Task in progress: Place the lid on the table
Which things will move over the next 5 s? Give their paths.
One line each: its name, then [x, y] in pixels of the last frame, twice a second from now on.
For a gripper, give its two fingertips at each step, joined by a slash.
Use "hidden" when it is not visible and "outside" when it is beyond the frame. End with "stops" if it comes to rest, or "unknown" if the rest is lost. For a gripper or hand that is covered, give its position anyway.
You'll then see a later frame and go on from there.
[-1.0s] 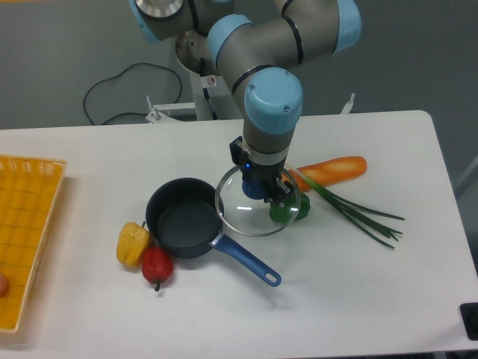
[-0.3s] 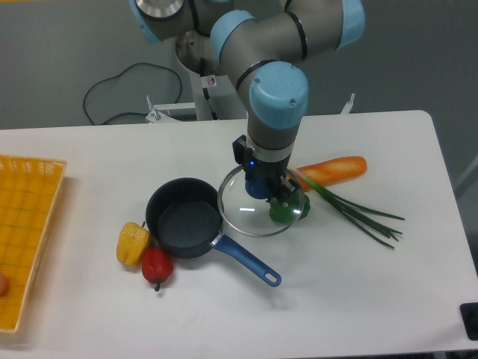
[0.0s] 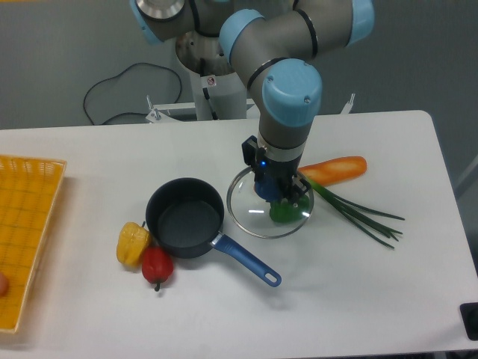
glass lid with blue knob: [270, 202] [279, 210] [288, 214] [295, 215] [303, 217] [313, 222] [319, 235] [314, 251] [307, 262] [299, 268] [297, 269]
gripper: [279, 197]/[262, 182] [288, 207]/[271, 192] [297, 210]/[279, 196] [306, 210]/[288, 197] [313, 211]/[293, 200] [323, 215]/[303, 205] [333, 230]/[311, 223] [324, 244]/[303, 238] [320, 256]/[299, 250] [307, 260]/[286, 252] [307, 261]/[285, 254]

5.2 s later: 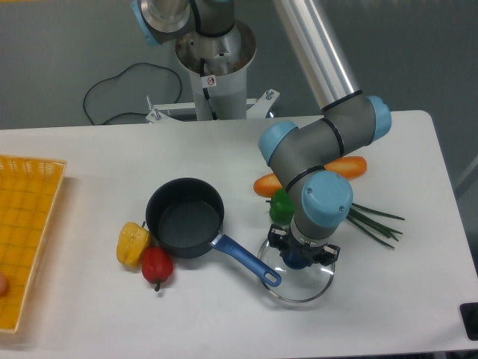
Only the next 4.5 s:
gripper: [306, 262]/[285, 254] [305, 263]/[284, 255] [305, 264]/[283, 256] [304, 264]/[282, 256] [303, 267]/[281, 258] [303, 266]/[281, 258] [303, 267]/[281, 258] [304, 267]/[279, 258] [304, 269]/[277, 259] [315, 271]/[277, 256]

